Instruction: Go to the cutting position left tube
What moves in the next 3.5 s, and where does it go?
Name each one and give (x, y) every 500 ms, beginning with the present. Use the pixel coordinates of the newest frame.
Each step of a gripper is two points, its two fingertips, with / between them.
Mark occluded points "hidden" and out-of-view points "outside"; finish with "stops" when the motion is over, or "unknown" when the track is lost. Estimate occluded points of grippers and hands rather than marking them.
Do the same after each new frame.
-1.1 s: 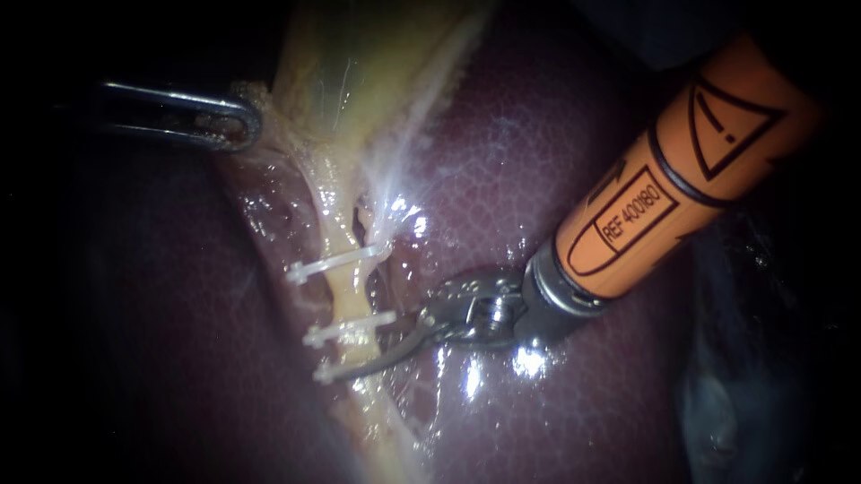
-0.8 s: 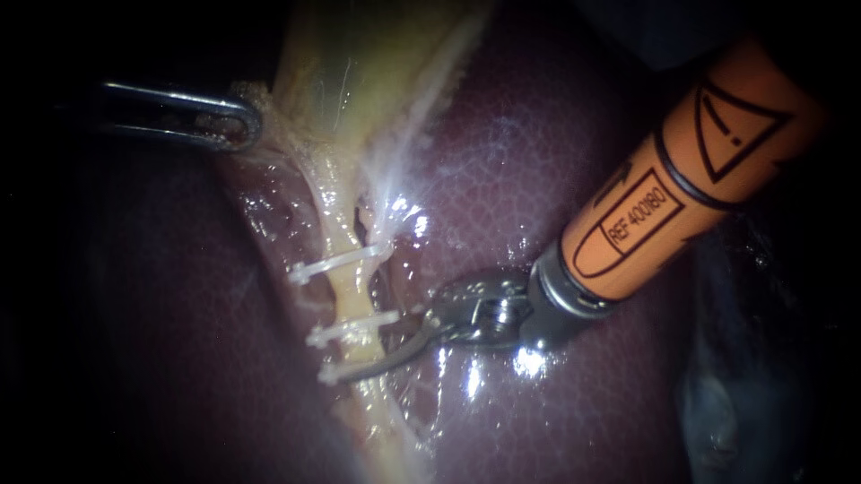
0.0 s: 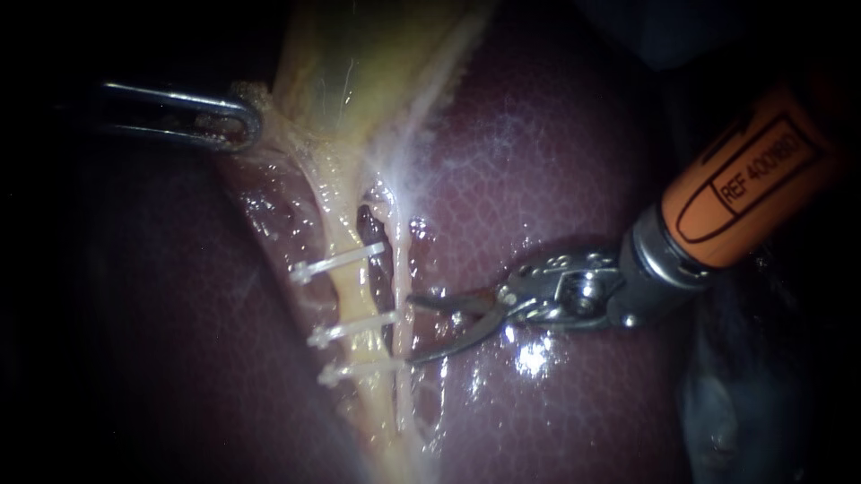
yellow tube with white clips: (354, 309) (354, 309) (354, 310) (355, 310) (354, 312) (345, 313) (340, 314) (335, 312)
right gripper: (406, 363)/(408, 298) (382, 349)/(386, 289) (371, 339)/(374, 285) (364, 328)/(367, 282) (328, 334)/(325, 287) (305, 341)/(284, 293) (296, 355)/(263, 300) (286, 354)/(247, 294)

